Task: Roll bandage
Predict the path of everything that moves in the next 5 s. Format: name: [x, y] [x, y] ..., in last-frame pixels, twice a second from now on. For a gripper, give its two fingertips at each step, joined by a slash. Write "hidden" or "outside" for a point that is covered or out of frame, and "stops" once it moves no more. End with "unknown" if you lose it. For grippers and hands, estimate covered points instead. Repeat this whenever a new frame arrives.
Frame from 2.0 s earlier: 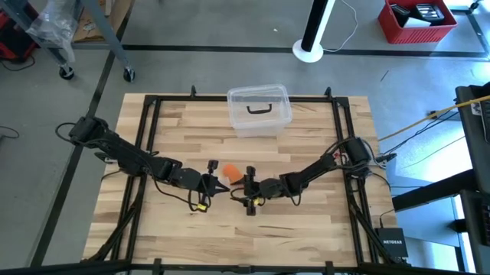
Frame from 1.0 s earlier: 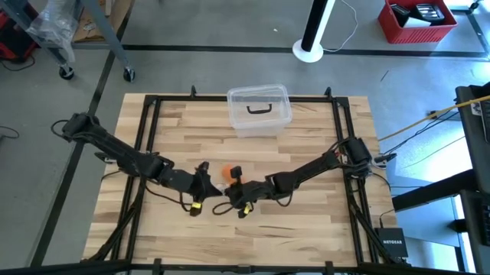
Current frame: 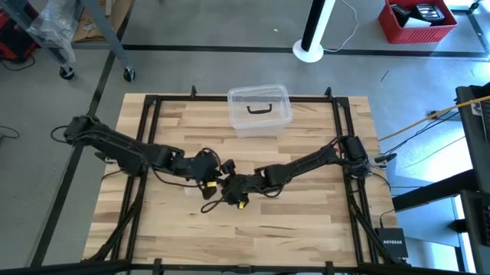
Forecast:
clear zip bag: [206, 186] [206, 186] [206, 186] [206, 185] [207, 185] [208, 184] [208, 182] [209, 174] [210, 172] [210, 169] [211, 166]
robot's left gripper: [222, 176]/[223, 182] [216, 182]/[218, 187] [216, 179]/[218, 185] [217, 181]/[219, 186] [218, 183]/[218, 184] [217, 171]/[217, 171] [214, 181]/[214, 181] [218, 185]/[218, 185] [215, 184]/[215, 185] [216, 182]/[216, 182] [218, 180]/[218, 180]
robot's right gripper: [218, 181]/[218, 181] [218, 180]/[218, 180] [219, 181]/[219, 181] [218, 181]/[218, 181] [220, 182]/[220, 182] [218, 192]/[218, 192] [217, 193]/[217, 193] [216, 191]/[216, 191] [216, 191]/[216, 186] [216, 191]/[216, 181] [221, 198]/[221, 185]

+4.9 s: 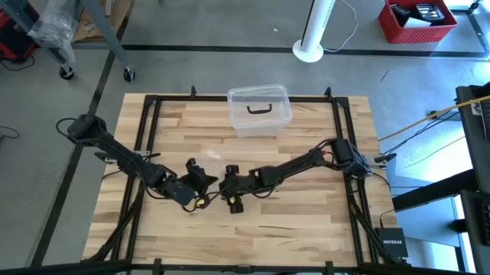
clear zip bag: [211, 165] [211, 170] [212, 171] [215, 173] [216, 171] [214, 163] [214, 160] [214, 160] [214, 160] [213, 152] [214, 150]
robot's left gripper: [217, 179]/[217, 179] [219, 183]/[220, 183] [217, 181]/[217, 182] [216, 181]/[216, 181] [215, 181]/[216, 181] [210, 170]/[210, 170] [211, 167]/[211, 167] [211, 167]/[211, 167] [212, 167]/[212, 167] [214, 168]/[214, 168] [217, 168]/[217, 168]
robot's right gripper: [221, 197]/[220, 184] [221, 198]/[221, 186] [214, 196]/[213, 183] [230, 199]/[227, 186] [244, 186]/[245, 173] [239, 187]/[243, 175] [235, 185]/[239, 174] [241, 181]/[242, 178] [234, 178]/[235, 175] stops

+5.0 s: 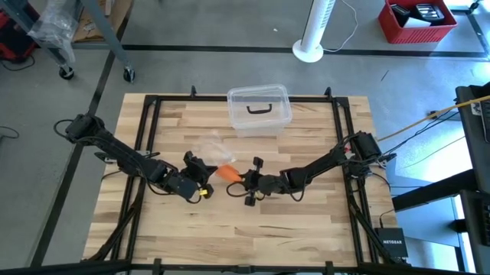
orange bandage roll: [229, 173] [220, 165] [217, 164] [216, 166] [229, 173] [237, 193] [228, 190] [228, 191] [233, 193] [227, 190] [227, 192]
clear zip bag: [214, 150] [214, 152] [215, 155] [218, 161] [230, 170] [238, 189] [231, 188] stops
robot's left gripper: [217, 168]/[217, 168] [221, 171]/[221, 171] [227, 178]/[227, 178] [227, 180]/[227, 180] [226, 179]/[226, 179] [227, 193]/[227, 193] [220, 191]/[220, 191] stops
robot's right gripper: [235, 179]/[236, 176] [227, 173]/[228, 170] [223, 170]/[224, 167] [223, 181]/[225, 168] [228, 188]/[230, 171] [254, 185]/[252, 169] [243, 196]/[240, 178] [241, 187]/[239, 178] [240, 182]/[240, 181] [241, 186]/[240, 179] [237, 189]/[236, 181]

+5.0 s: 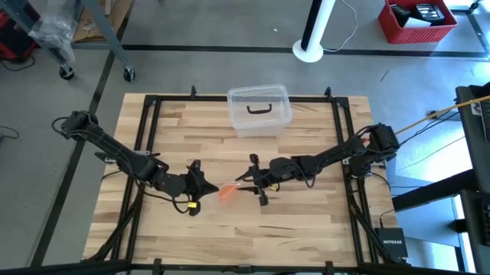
orange bandage roll: [227, 192] [231, 194] [235, 197] [236, 186] [233, 187] [234, 187] [235, 186] [234, 186] [234, 188] stops
robot's left gripper: [218, 190]/[218, 190] [216, 189]/[216, 189] [218, 175]/[219, 181] [235, 170]/[237, 178] [235, 168]/[237, 178] [236, 169]/[237, 178] [236, 170]/[237, 174] [236, 175]/[236, 176] [232, 177]/[232, 178] [226, 180]/[226, 182] [216, 179]/[216, 180]
robot's right gripper: [237, 189]/[236, 181] [236, 188]/[236, 187] [237, 185]/[237, 185] [236, 179]/[236, 178] stops

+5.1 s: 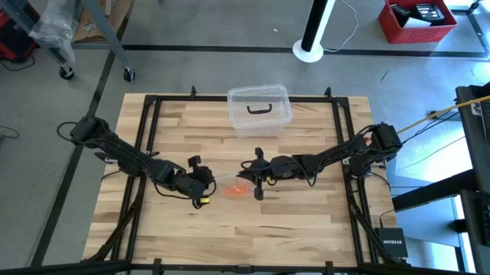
orange bandage roll: [237, 190] [235, 186] [224, 172] [219, 158] [218, 154] stops
clear zip bag: [234, 186] [232, 184] [225, 169] [222, 152] [223, 145] stops
robot's left gripper: [214, 179]/[214, 180] [209, 179]/[209, 181] [213, 170]/[215, 178] [213, 149]/[216, 159] [220, 114]/[224, 124] [223, 104]/[228, 111] [229, 106]/[234, 112] [227, 106]/[232, 111] [226, 108]/[232, 112] [231, 110]/[237, 114] [232, 110]/[238, 114]
robot's right gripper: [236, 175]/[236, 175] [236, 176]/[236, 176] [240, 176]/[241, 171] [247, 152]/[250, 139] [277, 119]/[284, 106] [290, 99]/[296, 95] [286, 105]/[291, 102] stops

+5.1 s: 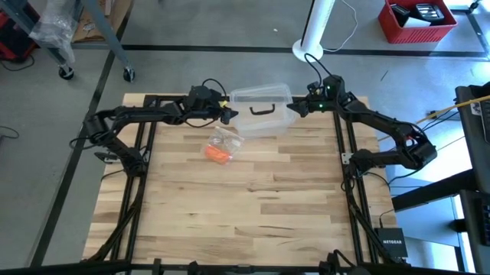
clear lid with black handle: [262, 106] [258, 106] [253, 117] [251, 127] [254, 135] [264, 152] [270, 180] [268, 182] stops
robot's left gripper: [232, 111]/[238, 114] [232, 110]/[237, 114] [233, 111]/[238, 116] [239, 118]/[239, 119] [242, 124]/[242, 125] [250, 143]/[250, 143] [254, 180]/[254, 181] [252, 185]/[250, 192] [232, 180]/[231, 190] [222, 133]/[224, 141] [227, 129]/[228, 136]
robot's right gripper: [287, 106]/[291, 102] [285, 107]/[288, 103] [280, 111]/[282, 105] [278, 112]/[280, 106] [278, 114]/[279, 107] [285, 115]/[284, 107] [286, 135]/[285, 124] [282, 145]/[281, 133] [278, 145]/[279, 133] [271, 146]/[273, 134] [272, 147]/[274, 135]

